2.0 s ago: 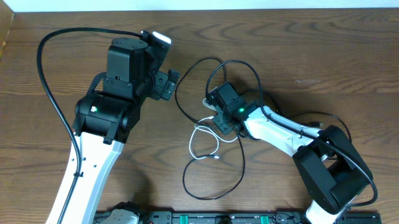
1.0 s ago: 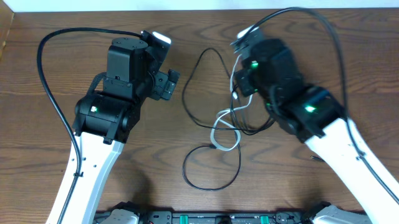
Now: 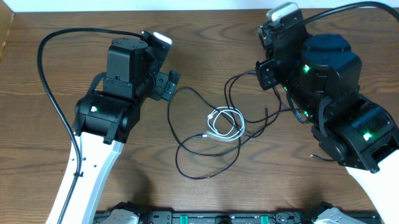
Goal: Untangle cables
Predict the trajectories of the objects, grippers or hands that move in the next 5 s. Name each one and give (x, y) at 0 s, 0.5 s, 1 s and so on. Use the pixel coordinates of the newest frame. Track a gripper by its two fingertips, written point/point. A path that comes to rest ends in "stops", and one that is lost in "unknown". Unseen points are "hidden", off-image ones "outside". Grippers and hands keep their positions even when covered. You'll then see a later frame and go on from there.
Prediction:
white cable: (225, 124) (226, 122) (226, 122) (226, 122) (226, 122) (226, 122) (226, 122) (225, 122) (224, 112) (229, 95) (251, 73)
long black cable with silver tip: (221, 128) (221, 128) (221, 128) (221, 128) (221, 128) (221, 128) (221, 128) (221, 128) (222, 127) (224, 125) (233, 119)
robot's right gripper: (262, 37)/(262, 37) (241, 81)/(251, 75) (222, 124)/(230, 117) (227, 136)/(234, 129) (222, 138)/(229, 130) (224, 139)/(228, 135) (221, 139)/(228, 132) (227, 137)/(227, 137) (223, 128)/(223, 128) (232, 63)/(232, 63) (272, 22)/(272, 22)

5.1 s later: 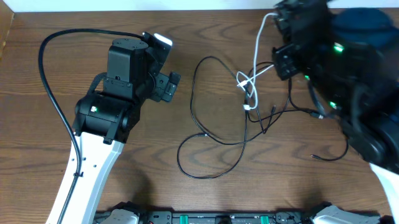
white cable: (256, 68) (252, 71) (247, 73) (243, 75) (246, 75) (248, 75) (248, 75) (248, 76) (227, 84) (204, 95) (197, 101)
long black cable with silver tip: (234, 118) (235, 120) (234, 120) (233, 121) (233, 121) (233, 121) (233, 121) (233, 121) (229, 122) (225, 123) (225, 123)
shorter black cable: (289, 111) (288, 114) (288, 114) (287, 114) (287, 114) (287, 114) (287, 114) (287, 114) (281, 113) (276, 112) (276, 112)
robot's left gripper: (139, 54)/(173, 72) (139, 54)/(173, 73) (148, 58)/(181, 77) (191, 77)/(210, 97) (227, 81)/(232, 108) (238, 83)/(239, 110) (232, 69)/(235, 97) (226, 51)/(235, 79) (218, 72)/(219, 73) (179, 67)/(180, 68) (188, 70)/(189, 70)
robot's right gripper: (279, 19)/(279, 19) (257, 44)/(257, 44) (244, 51)/(244, 51) (259, 48)/(259, 48) (262, 50)/(262, 50) (271, 55)/(271, 55) (271, 56)/(271, 56) (274, 60)/(274, 60) stops

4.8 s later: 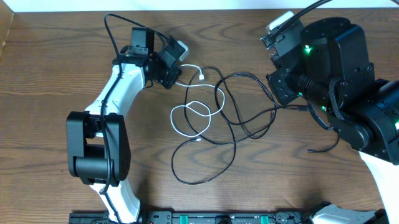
white cable: (197, 103) (197, 98) (209, 90) (206, 79) (203, 68) (194, 96) (205, 109) (213, 120) (212, 123) stops
robot's left gripper: (182, 69)/(183, 69) (188, 54)/(189, 55) (188, 32)/(189, 33) (196, 22)/(198, 24) (183, 20)/(185, 22) (174, 34)/(176, 36) (178, 23)/(206, 61) (186, 47)/(208, 79) (152, 39)/(179, 64) (123, 34)/(152, 53) (128, 36)/(155, 55)
robot's right gripper: (274, 60)/(274, 60) (273, 62)/(276, 60) (272, 68)/(272, 68) (266, 80)/(266, 80) (254, 91)/(259, 89) (251, 100)/(255, 98) (248, 100)/(255, 96) (246, 102)/(253, 97) (240, 116)/(249, 110) (232, 135)/(253, 118) (215, 143)/(235, 120)

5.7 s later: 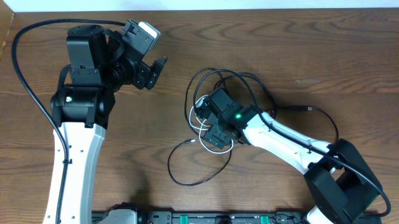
robot's right gripper: (211, 136)/(226, 112) (210, 142)/(216, 114) (214, 144)/(216, 119) (213, 144)/(215, 118) (213, 146)/(214, 119) (205, 136)/(207, 108) (205, 136)/(207, 108) (207, 132)/(210, 106) (208, 136)/(211, 111) (208, 135)/(210, 114) (208, 133)/(210, 115)

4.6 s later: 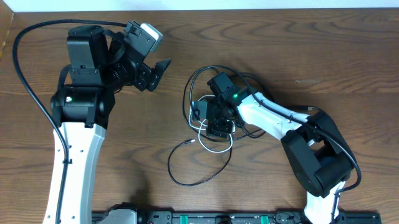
white cable: (211, 123) (211, 123) (212, 123) (213, 121) (212, 116) (210, 111) (219, 96) (267, 87) (314, 77) (352, 70) hidden
robot's right gripper: (208, 134)/(210, 115) (208, 133)/(210, 115) (210, 130)/(212, 114) (210, 125)/(210, 121) (209, 122)/(209, 122) (206, 96)/(206, 96) (221, 69)/(221, 69) (285, 33)/(285, 33) (350, 28)/(350, 28) outside outside

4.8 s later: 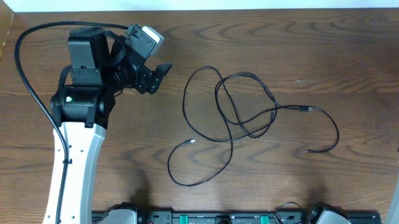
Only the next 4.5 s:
robot's left gripper: (148, 42)/(171, 64) (148, 45)/(171, 66) (149, 49)/(171, 70) (149, 49)/(171, 70) (149, 49)/(172, 70) (149, 49)/(172, 70) (147, 49)/(170, 69) (145, 51)/(167, 70) (165, 67)/(180, 80) (184, 74)/(197, 88)
robot's right gripper: outside outside outside outside outside outside (346, 47)/(376, 55) (268, 80)/(297, 73) (262, 99)/(290, 90) (230, 122)/(252, 107)

